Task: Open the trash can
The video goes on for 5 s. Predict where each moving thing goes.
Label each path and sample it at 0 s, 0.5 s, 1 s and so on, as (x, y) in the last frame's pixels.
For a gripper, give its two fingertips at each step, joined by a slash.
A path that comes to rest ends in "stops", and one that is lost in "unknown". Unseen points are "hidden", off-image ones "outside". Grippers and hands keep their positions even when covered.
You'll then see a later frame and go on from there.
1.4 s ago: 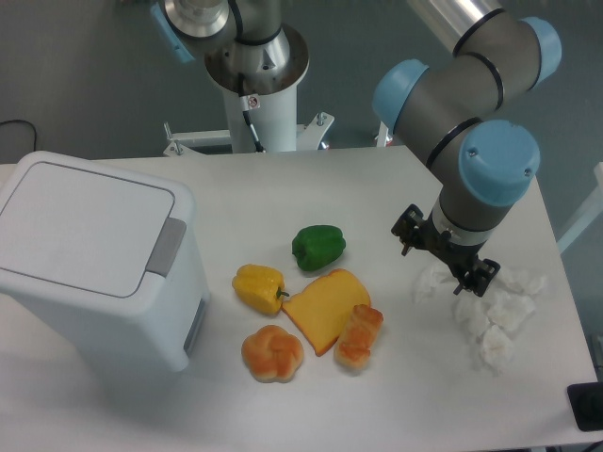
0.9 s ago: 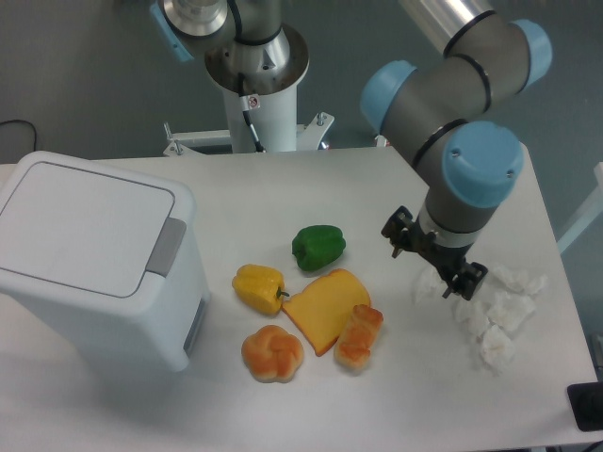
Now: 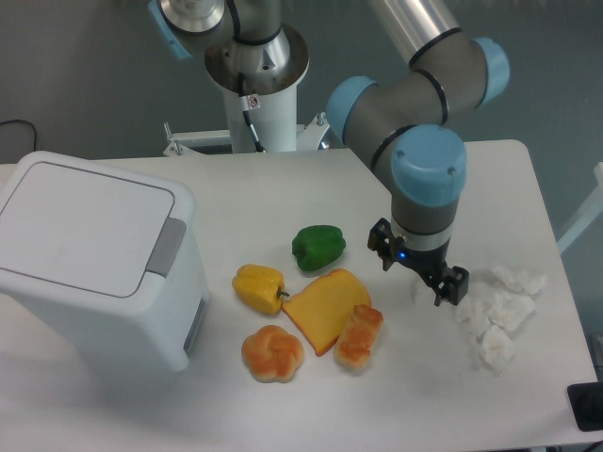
white trash can lid: (83, 228) (83, 228) (83, 228) (83, 228) (83, 228) (83, 228) (83, 228) (83, 228) (78, 224) (38, 192) (13, 177)
gripper: (438, 300)/(392, 268) (433, 312)/(384, 278) (408, 307)/(356, 276) (345, 302)/(286, 277) (271, 288)/(206, 267) (245, 272)/(178, 251) (241, 269)/(175, 248) stops

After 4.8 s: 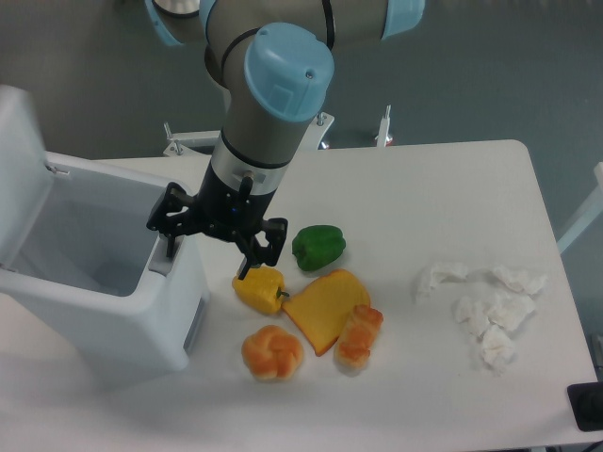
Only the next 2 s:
gripper: (239, 271)/(174, 251) (248, 269)/(182, 248) (353, 291)/(287, 271) (435, 278)/(384, 244) (472, 301)/(428, 263)

